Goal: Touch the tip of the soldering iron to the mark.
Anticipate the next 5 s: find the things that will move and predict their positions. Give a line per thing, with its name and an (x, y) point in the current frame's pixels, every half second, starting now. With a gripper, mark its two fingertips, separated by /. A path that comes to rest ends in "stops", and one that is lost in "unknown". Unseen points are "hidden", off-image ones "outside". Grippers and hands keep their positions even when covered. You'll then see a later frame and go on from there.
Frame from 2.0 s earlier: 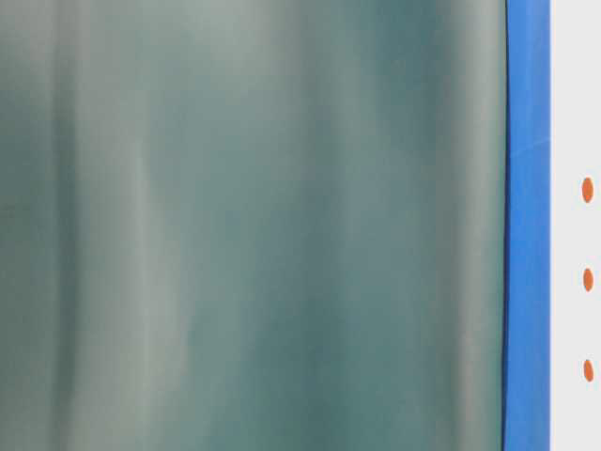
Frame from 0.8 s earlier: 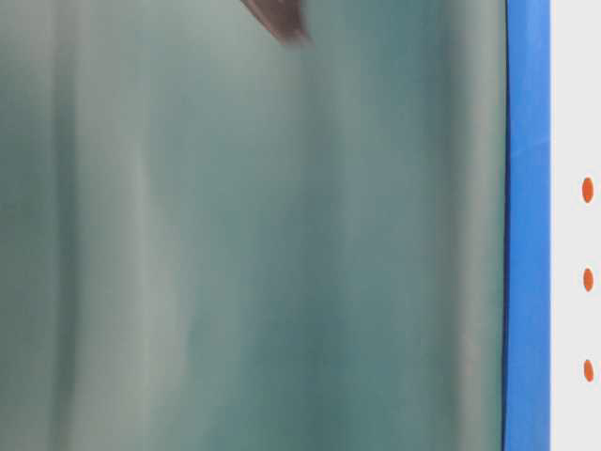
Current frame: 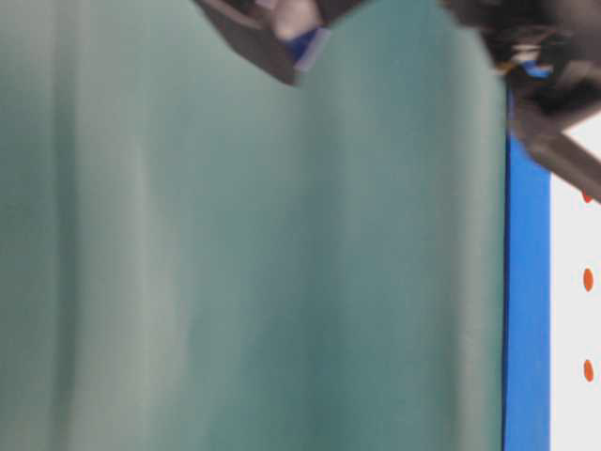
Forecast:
red-handled soldering iron: hidden hidden hidden hidden hidden (410, 231) (401, 216) (407, 194) (428, 170) (433, 166) (433, 166)
black robot gripper: (599, 155)/(599, 207) outside outside (589, 194)/(588, 205) (526, 198)/(519, 208) (463, 203)/(450, 211) (425, 195)/(413, 202) (428, 175)/(419, 183) (447, 150)/(438, 158) (452, 145)/(442, 154) (452, 145)/(442, 154)

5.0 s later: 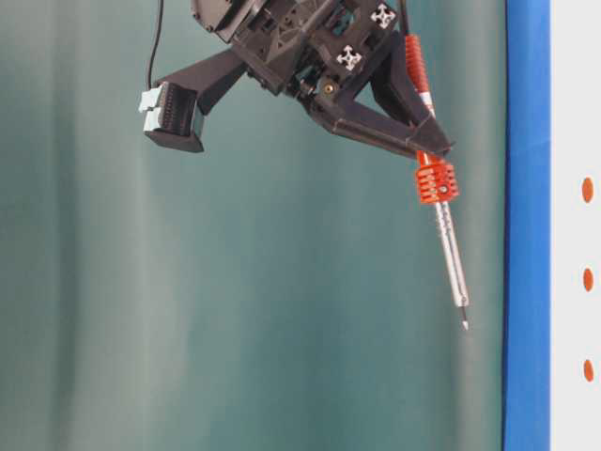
red-handled soldering iron: (433, 166) (510, 195) (541, 206) (550, 206) (550, 206) (550, 206) (479, 206) (390, 206) (390, 165) (391, 123) (397, 99)
black robot gripper: (452, 145)/(442, 154) (527, 173)/(519, 181) (562, 182)/(552, 192) (573, 183)/(562, 195) (573, 183)/(563, 194) (574, 182)/(563, 194) (501, 185)/(492, 195) (411, 188)/(402, 197) (412, 146)/(403, 155) (413, 104)/(403, 113) (418, 79)/(409, 89)

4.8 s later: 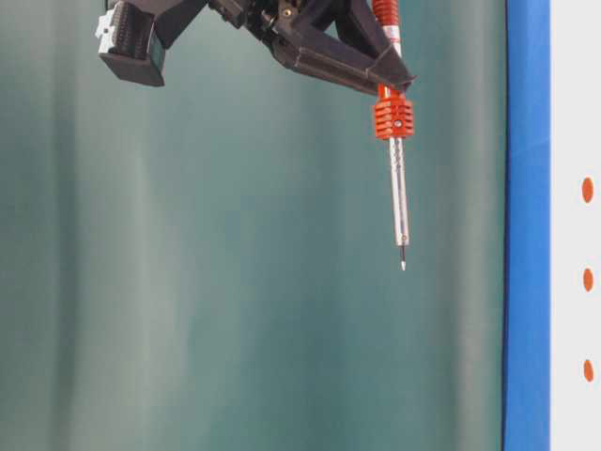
red-handled soldering iron: (392, 99) (405, 99) (418, 100) (460, 105) (503, 110) (546, 115) (547, 116) (547, 116) (515, 120) (427, 131) (390, 131)
black robot gripper: (413, 79)/(404, 88) (426, 79)/(417, 89) (439, 80)/(430, 90) (483, 84)/(473, 95) (526, 89)/(516, 100) (570, 93)/(559, 105) (571, 94)/(561, 106) (571, 94)/(561, 106) (538, 98)/(528, 110) (448, 110)/(439, 121) (410, 111)/(401, 123)

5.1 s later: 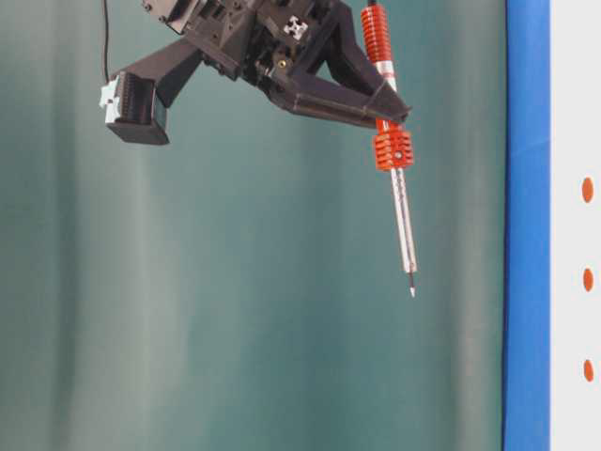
red-handled soldering iron: (391, 130) (393, 59) (392, 24) (400, 24) (420, 26) (433, 30) (491, 36) (530, 36) (538, 31) (541, 30) (542, 30)
black robot gripper: (410, 109)/(401, 121) (412, 37)/(403, 48) (410, 0)/(401, 10) (418, 0)/(408, 11) (439, 1)/(429, 12) (451, 4)/(442, 16) (508, 10)/(499, 24) (549, 8)/(539, 22) (558, 3)/(548, 16) (561, 2)/(551, 15) (564, 2)/(554, 15)

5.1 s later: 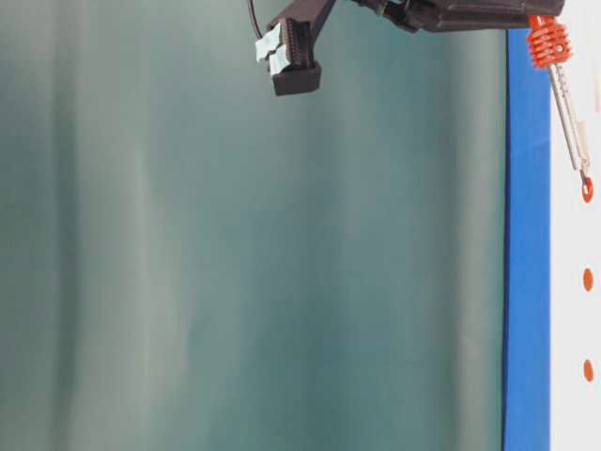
red-handled soldering iron: (543, 30) (454, 51) (405, 53) (432, 51) (474, 49) (524, 53) (541, 156) (561, 282) hidden hidden hidden
black robot gripper: (564, 2)/(554, 15) (476, 27)/(465, 39) (425, 30)/(416, 42) outside outside outside (583, 106)/(565, 129) (599, 252)/(587, 269) outside outside outside

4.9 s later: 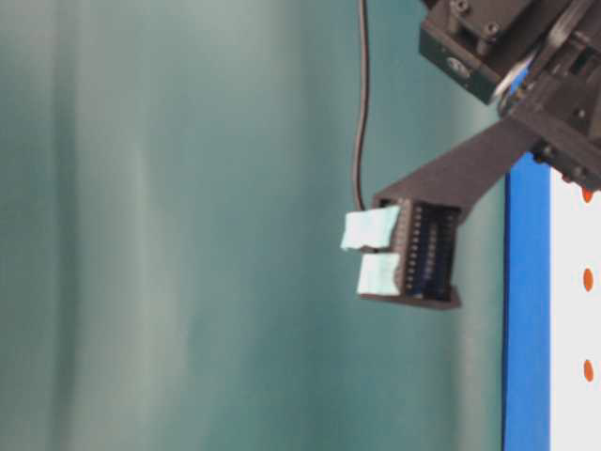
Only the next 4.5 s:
black robot gripper: outside outside (599, 254)/(599, 287) (515, 208)/(511, 230) (428, 162)/(419, 172) (339, 30)/(332, 31) outside outside outside outside

